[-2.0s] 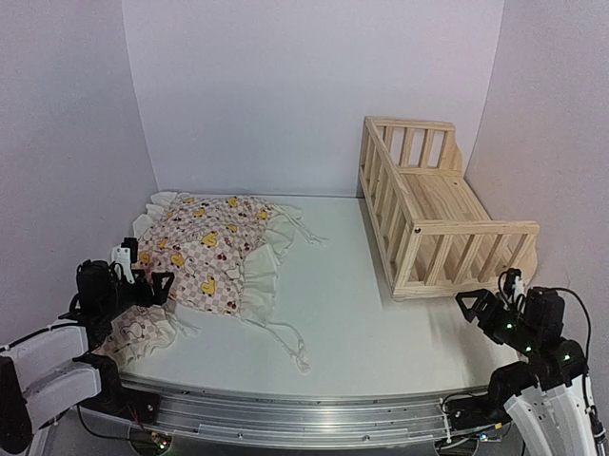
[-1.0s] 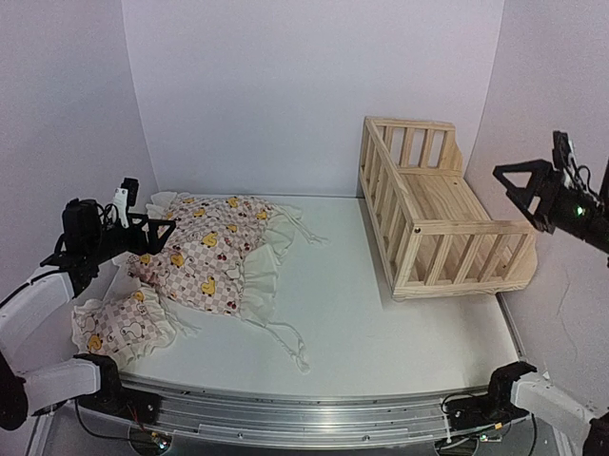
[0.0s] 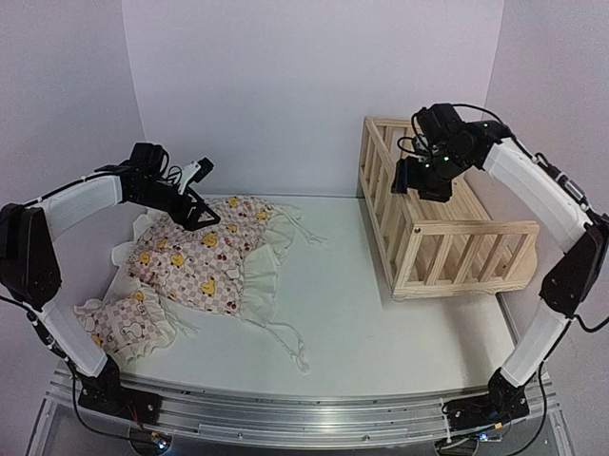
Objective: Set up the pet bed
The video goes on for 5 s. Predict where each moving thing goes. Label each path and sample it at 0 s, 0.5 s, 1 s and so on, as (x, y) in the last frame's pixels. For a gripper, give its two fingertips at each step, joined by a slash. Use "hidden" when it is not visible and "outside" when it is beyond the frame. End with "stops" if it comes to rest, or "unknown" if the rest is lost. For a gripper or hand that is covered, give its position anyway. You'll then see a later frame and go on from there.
wooden slatted pet bed frame: (438, 215) (433, 217) (410, 226) (379, 233) stops
large pink checkered ruffled cushion: (209, 253) (209, 253) (209, 253) (205, 238) (195, 178) (187, 120) (199, 110) (220, 112) (233, 115) (269, 105) (349, 171)
robot's left gripper: (203, 204)/(219, 220) (207, 209)/(222, 225) (188, 204)/(207, 220) (188, 239)/(200, 253) (191, 188)/(191, 188) (162, 53)/(162, 53) (191, 36)/(191, 36) (204, 41)/(204, 41) (213, 45)/(213, 45) (245, 18)/(246, 18) (354, 106)/(355, 107)
robot's right gripper: (393, 190)/(421, 197) (387, 198)/(399, 198) (365, 225)/(375, 223) (358, 246)/(366, 243) (345, 246)/(366, 238) (367, 154)/(392, 150) (224, 180)/(252, 174) (181, 166)/(212, 163) (192, 166)/(197, 166) (317, 72)/(319, 72) (428, 140)/(429, 141)

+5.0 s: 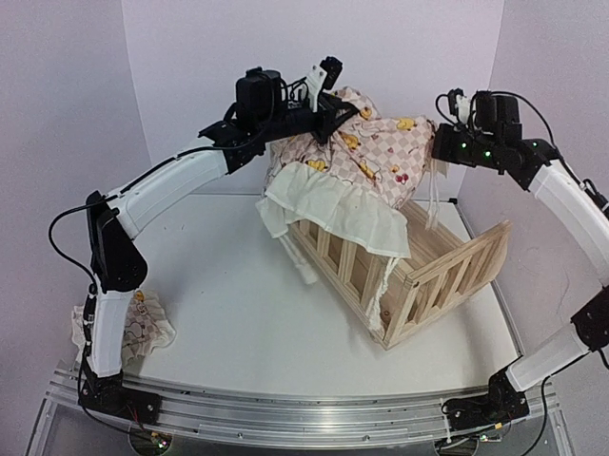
large pink checkered ruffled cushion: (349, 171) (350, 185) (350, 189) (350, 189) (352, 187) (364, 183) (383, 191) (389, 208) (386, 224) (385, 229) (385, 229)
robot's left gripper: (354, 106)/(355, 107) (319, 104)/(332, 127) (229, 200)/(237, 216) (269, 217)/(276, 235) (271, 207)/(271, 208) (268, 87)/(268, 88) (301, 127)/(301, 127) (298, 131)/(298, 132) (286, 122)/(298, 142) (245, 98)/(261, 112) (252, 143)/(258, 162)
robot's right gripper: (428, 140)/(429, 141) (438, 152)/(439, 152) (437, 157)/(438, 157) (436, 157)/(437, 157) (440, 149)/(441, 149) (469, 143)/(471, 143) (496, 160)/(497, 160) (473, 198)/(474, 198) (471, 195)/(490, 195) (495, 171)/(519, 181) (489, 221)/(513, 234)

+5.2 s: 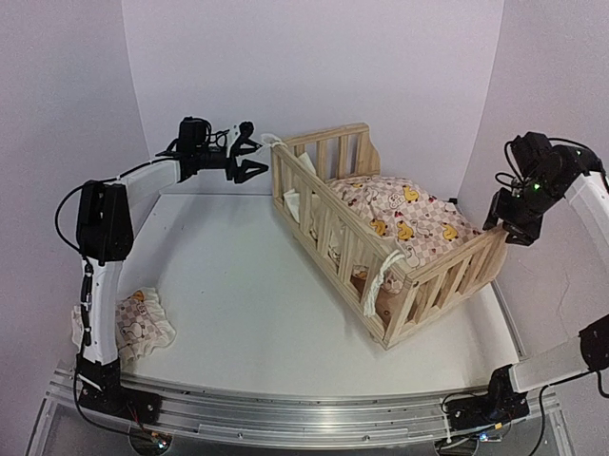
wooden slatted pet bed frame: (379, 233) (377, 233) (342, 238) (311, 245) (303, 245) (303, 245) (324, 247) (339, 249) stops
large pink checkered ruffled cushion: (385, 229) (383, 228) (347, 229) (315, 231) (306, 232) (306, 232) (323, 238) (335, 242) stops
robot's left gripper: (260, 148)/(266, 168) (263, 163)/(267, 182) (200, 155)/(202, 178) (169, 162)/(168, 189) (154, 143)/(167, 161) (167, 201)/(176, 215) (222, 227)/(226, 246) (204, 223)/(208, 242) (198, 243)/(199, 261) (211, 266)/(210, 281) (211, 273)/(212, 290)
robot's right gripper: (485, 227)/(507, 240) (484, 226)/(499, 236) (456, 202)/(469, 209) (414, 178)/(425, 182) (427, 160)/(448, 168) (445, 188)/(464, 198) (414, 155)/(429, 165) (273, 205)/(287, 203) (251, 249)/(261, 247) (238, 280)/(239, 280) (239, 273)/(246, 271)

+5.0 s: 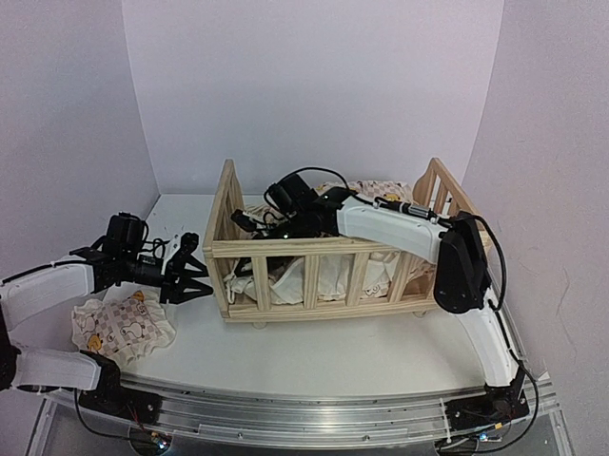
wooden slatted pet bed frame: (339, 249) (339, 249) (339, 249) (339, 249) (339, 249) (350, 240) (367, 226) stops
large pink checkered ruffled cushion: (335, 242) (335, 242) (335, 242) (335, 242) (335, 242) (343, 233) (355, 219) stops
robot's left gripper: (211, 272)/(212, 289) (216, 280)/(219, 295) (220, 290)/(220, 291) (189, 279)/(189, 279) (200, 279)/(201, 288) (226, 268)/(226, 281) (250, 255)/(250, 266) (239, 273)/(245, 279) (255, 269)/(257, 280) (259, 270)/(260, 272) (253, 272)/(253, 272)
robot's right gripper: (238, 274)/(245, 273) (252, 227)/(266, 221) (281, 225)/(296, 220) (280, 222)/(293, 214) (264, 319)/(275, 299) (294, 284)/(311, 272) (330, 252)/(344, 247) (284, 305)/(294, 293) (270, 287)/(283, 270) (259, 295)/(276, 274) (268, 285)/(271, 281)

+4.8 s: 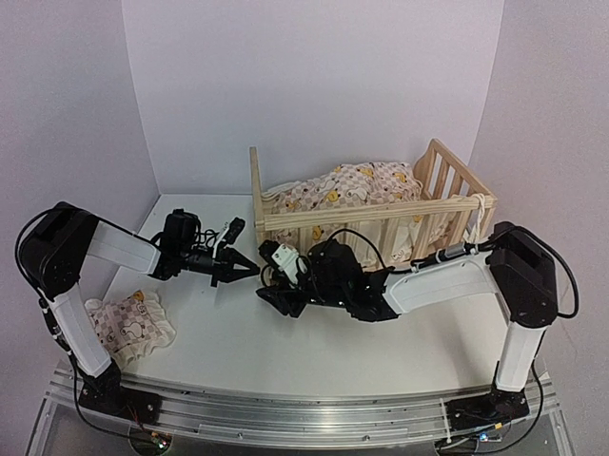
robot's left gripper: (259, 270)/(259, 270) (244, 268)/(244, 268) (235, 257)/(235, 257) (245, 263)/(245, 263) (254, 245)/(254, 245) (263, 265)/(263, 265) stops
robot's right gripper: (260, 292)/(273, 276) (272, 285)/(272, 284) (288, 262)/(288, 262) (311, 255)/(311, 255) (333, 256)/(333, 256) (337, 287)/(348, 278) (276, 301)/(283, 295) (268, 279)/(275, 278) (286, 273)/(295, 273) (290, 283)/(300, 283) (287, 284)/(301, 285)

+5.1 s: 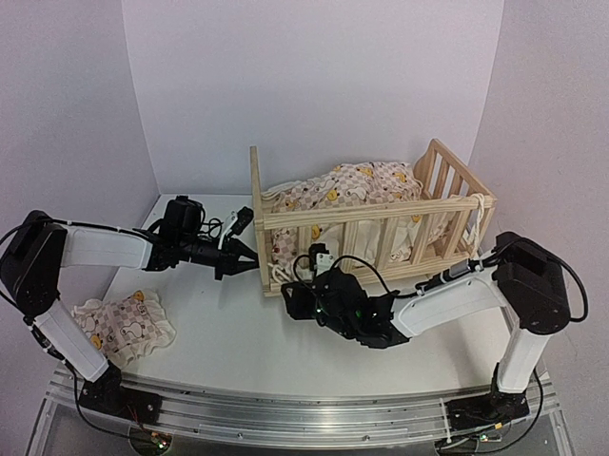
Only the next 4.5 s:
robot's left gripper: (264, 263)/(264, 263) (258, 260)/(258, 260) (237, 273)/(237, 273) (242, 282)/(242, 282) stops
robot's right gripper: (285, 286)/(300, 287) (297, 287)/(298, 287) (302, 290)/(303, 290) (300, 310)/(309, 300) (273, 309)/(278, 295) (271, 300)/(276, 288) (271, 286)/(280, 270) (269, 280)/(275, 271) (278, 285)/(278, 285) (272, 309)/(272, 309)

